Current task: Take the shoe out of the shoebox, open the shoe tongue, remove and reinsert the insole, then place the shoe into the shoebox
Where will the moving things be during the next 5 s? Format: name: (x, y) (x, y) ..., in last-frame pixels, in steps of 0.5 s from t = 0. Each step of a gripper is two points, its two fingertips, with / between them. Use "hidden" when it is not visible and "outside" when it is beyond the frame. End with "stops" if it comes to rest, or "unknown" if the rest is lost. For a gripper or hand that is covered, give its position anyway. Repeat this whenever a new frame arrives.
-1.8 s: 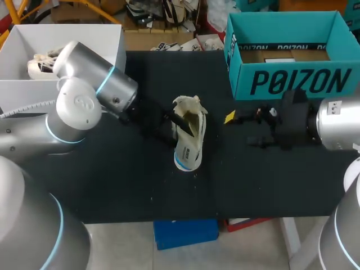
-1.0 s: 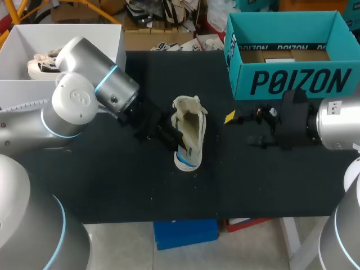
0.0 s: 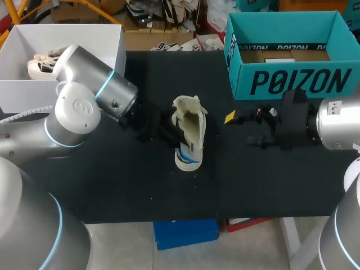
robot's left gripper: (189, 145)/(188, 146) (189, 142)/(188, 144) (189, 140)/(188, 142) (195, 137)/(188, 145) (190, 146)/(188, 148) (189, 143)/(188, 145) (190, 140)/(188, 142) (191, 146)/(188, 149) (195, 130)/(177, 147) (185, 144)/(179, 147) (184, 149)/(184, 149)

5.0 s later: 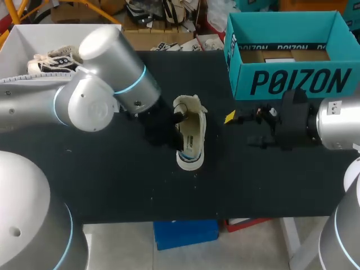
robot's left gripper: (184, 149)/(184, 149) (185, 152)/(185, 152) (188, 155)/(188, 155) (193, 146)/(193, 146) (185, 127)/(185, 127) (171, 112)/(171, 112) (170, 98)/(170, 98) (186, 87)/(186, 87) (200, 97)/(200, 97) (191, 111)/(191, 111) (192, 118)/(192, 118)

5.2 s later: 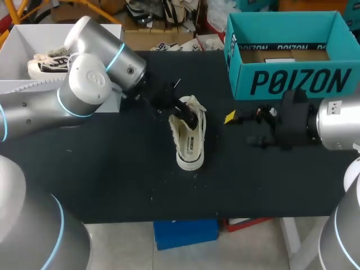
black and cream canvas shoe: (190, 133) (190, 133) (190, 133) (190, 133) (190, 133) (190, 133) (190, 133) (190, 133) (191, 116) (191, 93) (176, 50)
white insole with blue edge: (191, 136) (191, 136) (191, 136) (191, 136) (191, 136) (191, 136) (191, 136) (191, 136) (192, 120) (192, 98) (178, 52)
robot's left gripper: (193, 119)/(193, 119) (197, 103)/(197, 103) (177, 110)/(177, 110) (169, 108)/(158, 116) (174, 117)/(162, 121) (179, 124)/(167, 128) (183, 131)/(171, 133) (184, 132)/(174, 134) (182, 131)/(180, 131) (182, 94)/(181, 95) (163, 51)/(162, 52)

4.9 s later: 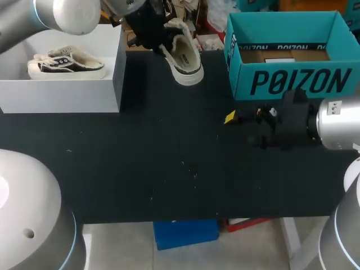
black and cream canvas shoe: (180, 52) (159, 39) (157, 28) (148, 12) (152, 5) (161, 26) (169, 48) (172, 80) (171, 111) (174, 123) (174, 123)
white insole with blue edge: (182, 55) (161, 42) (159, 31) (153, 10) (157, 2) (165, 26) (172, 51) (173, 85) (173, 115) (175, 127) (175, 127)
robot's left gripper: (169, 54)/(168, 55) (145, 40)/(144, 41) (145, 33)/(144, 34) (139, 15)/(138, 17) (145, 6)/(144, 8) (174, 13)/(173, 15) (163, 41)/(162, 41) (163, 83)/(162, 84) (163, 113)/(162, 114) (168, 121)/(163, 123) (178, 103)/(157, 116)

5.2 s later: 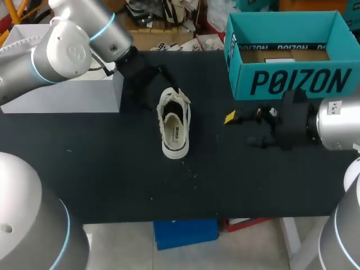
robot's left gripper: (178, 94)/(156, 111) (161, 87)/(138, 105) (138, 85)/(113, 101) stops
robot's right gripper: (227, 121)/(244, 139) (227, 121)/(244, 139) (227, 121)/(244, 139) (222, 115)/(244, 128) (204, 107)/(230, 108) (197, 103)/(223, 94) (183, 104)/(210, 97) (180, 110)/(206, 104) (179, 116)/(204, 110) (179, 119)/(204, 112) (180, 123)/(202, 117)

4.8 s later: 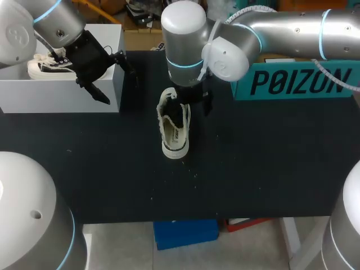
black and cream canvas shoe: (174, 123) (174, 123) (186, 119) (195, 97) (214, 69) (216, 66) (219, 59) (238, 45) (272, 29) (281, 36) (289, 39)
white insole with blue edge: (175, 127) (175, 127) (187, 123) (198, 102) (221, 73) (223, 70) (226, 63) (245, 48) (280, 31) (288, 38) (296, 41)
robot's right gripper: (178, 122)/(203, 115) (185, 121)/(195, 118) (193, 109)/(193, 109) (201, 86)/(201, 86) (219, 59)/(219, 58) (219, 54)/(219, 54) (219, 52)/(219, 52) (237, 36)/(237, 35) (276, 17)/(276, 17) (280, 28)/(280, 28) (289, 31)/(289, 31)

